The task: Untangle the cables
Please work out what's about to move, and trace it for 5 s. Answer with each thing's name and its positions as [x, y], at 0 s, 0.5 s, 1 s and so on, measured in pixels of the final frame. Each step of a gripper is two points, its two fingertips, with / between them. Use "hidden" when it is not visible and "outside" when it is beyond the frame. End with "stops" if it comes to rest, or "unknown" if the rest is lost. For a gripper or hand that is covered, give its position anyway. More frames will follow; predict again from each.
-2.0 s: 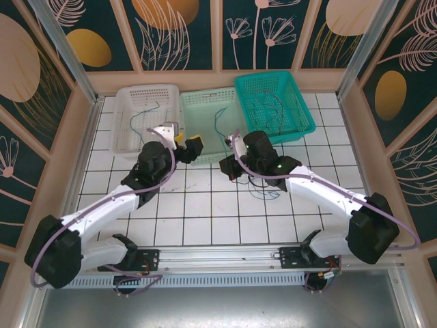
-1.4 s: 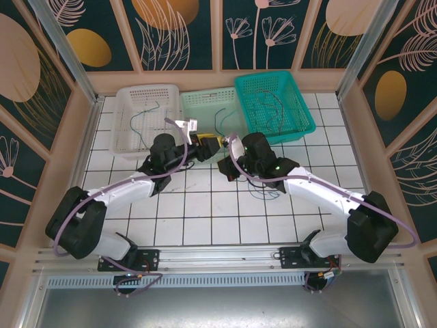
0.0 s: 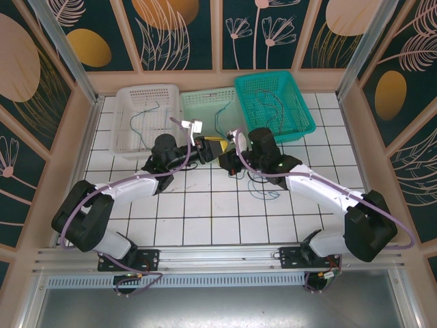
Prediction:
green cable: [222, 129] [186, 105] [151, 81] [139, 103] [150, 124] [163, 126] [168, 127] stops
robot's left gripper: [222, 140]/[226, 142] [224, 141]/[224, 141] [181, 92]/[181, 92] [138, 93]/[139, 93] [146, 110]/[147, 110] [138, 123]/[159, 118] [155, 117]/[176, 114] [194, 134]/[212, 137] [239, 171]/[251, 178] [247, 172]/[258, 178] [253, 176]/[256, 178]
robot's right gripper: [217, 159]/[217, 158] [213, 161]/[219, 158] [246, 149]/[259, 145] [268, 155]/[283, 157] [276, 161]/[290, 165] [275, 174]/[287, 179] [265, 187]/[277, 190] [268, 185]/[280, 190] [280, 168]/[291, 175] stops

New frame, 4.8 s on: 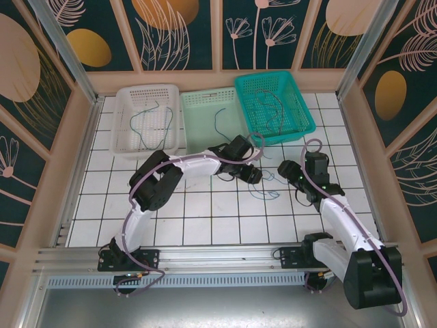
short blue cable: [264, 184] [261, 178] [257, 172] [232, 147] [210, 137] [202, 137] stops
long blue cable: [262, 179] [262, 179] [262, 179] [261, 178] [261, 178] [261, 178] [261, 178] [261, 178] [261, 178] [257, 180] [251, 174]
robot's left gripper: [251, 174]/[259, 178] [254, 175]/[254, 175] [251, 156]/[251, 156] [235, 131]/[235, 131] [204, 119]/[205, 119] [190, 117]/[213, 122] [220, 139]/[238, 154] [238, 171]/[248, 185] [243, 171]/[251, 183] [247, 178]/[248, 178] [246, 157]/[246, 157]
robot's right gripper: [282, 167]/[293, 175] [280, 172]/[291, 180] [283, 172]/[293, 181] [284, 167]/[295, 176] [281, 168]/[291, 177] [276, 172]/[287, 179] [276, 174]/[287, 181] [277, 171]/[288, 177] [278, 170]/[289, 177] [278, 169]/[290, 176] [274, 168]/[285, 174]

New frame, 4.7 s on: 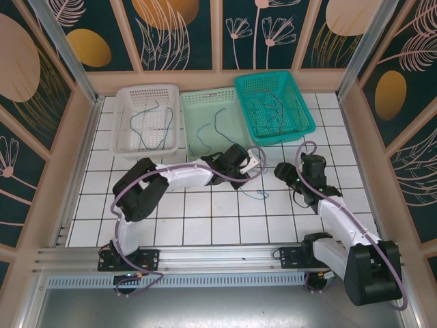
long blue cable: [255, 182] [249, 169] [241, 152] [238, 148] [238, 148] [238, 149] [237, 148] [235, 142] [233, 137] [229, 132] [224, 130]
robot's left gripper: [245, 175]/[245, 175] [247, 149]/[247, 149] [235, 134]/[236, 134] [230, 131]/[230, 131] [231, 132]/[231, 132] [232, 132]/[232, 132] [231, 131]/[231, 131] [220, 126]/[220, 127] [213, 125]/[213, 126] [211, 120]/[212, 120] [206, 105]/[206, 105]
robot's right gripper: [278, 168]/[289, 175] [275, 165]/[286, 170] [275, 163]/[284, 167] [265, 161]/[275, 163] [248, 160]/[257, 158] [242, 159]/[250, 157] [246, 159]/[246, 159] [266, 155]/[267, 155] [267, 159]/[272, 160] [266, 160]/[271, 161] [250, 148]/[254, 149]

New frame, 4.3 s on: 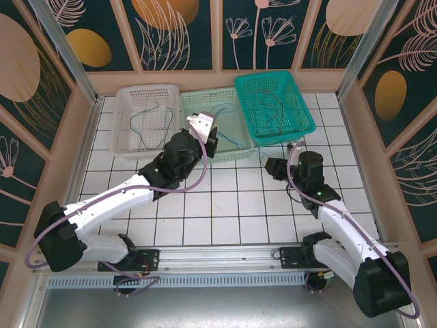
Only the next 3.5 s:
long blue cable: [231, 133] [226, 131] [221, 128] [215, 126] [209, 125] stops
robot's left gripper: [213, 122]/[213, 122] [209, 113]/[209, 113] [201, 93]/[201, 93] [206, 106]/[210, 107] [193, 115]/[215, 121] [157, 131]/[183, 134] [114, 150]/[140, 146] [116, 150]/[140, 146]
robot's right gripper: [267, 160]/[272, 160] [259, 159]/[263, 159] [241, 138]/[245, 139] [238, 137]/[246, 138] [254, 133]/[267, 136] [298, 150]/[317, 154] [299, 147]/[318, 151] [296, 146]/[319, 150]

